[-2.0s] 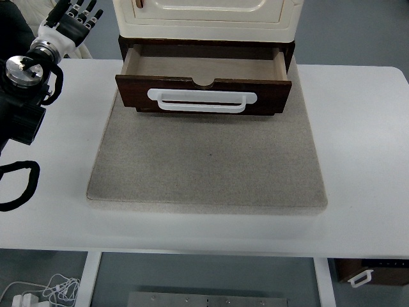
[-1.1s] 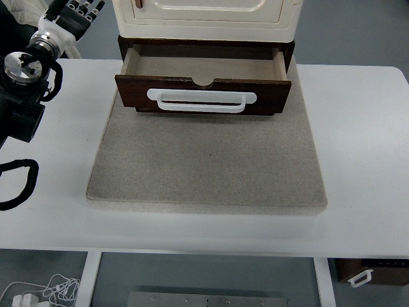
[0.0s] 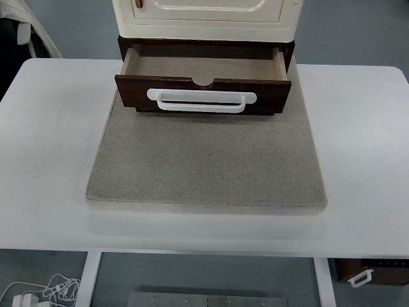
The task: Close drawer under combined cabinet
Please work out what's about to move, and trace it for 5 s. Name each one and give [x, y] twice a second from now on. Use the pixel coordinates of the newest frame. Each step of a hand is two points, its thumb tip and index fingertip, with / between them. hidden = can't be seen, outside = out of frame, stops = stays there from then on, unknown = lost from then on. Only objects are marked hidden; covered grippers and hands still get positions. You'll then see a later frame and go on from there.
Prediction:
dark wooden drawer with white handle: [203, 81] [203, 81] [203, 81] [203, 81] [203, 81] [203, 81] [203, 80] [204, 78] [204, 70] [204, 66] [205, 63]
black and white robot hand: outside outside outside [287, 110]/[336, 34] [241, 195]/[290, 146] [210, 209]/[253, 173] [201, 190]/[237, 158] [204, 175]/[236, 141] [206, 156]/[232, 121] [205, 146]/[227, 112] [203, 136]/[223, 100]

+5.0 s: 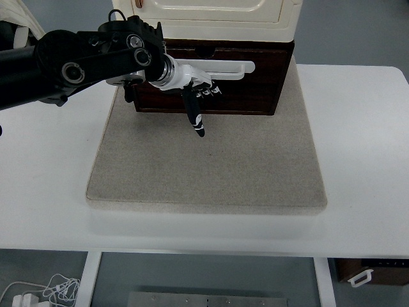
black and white robot hand: [203, 136]/[222, 99] [200, 132]/[219, 96] [234, 144]/[266, 106] [271, 140]/[314, 97] outside outside outside outside outside outside [65, 7]/[70, 0]

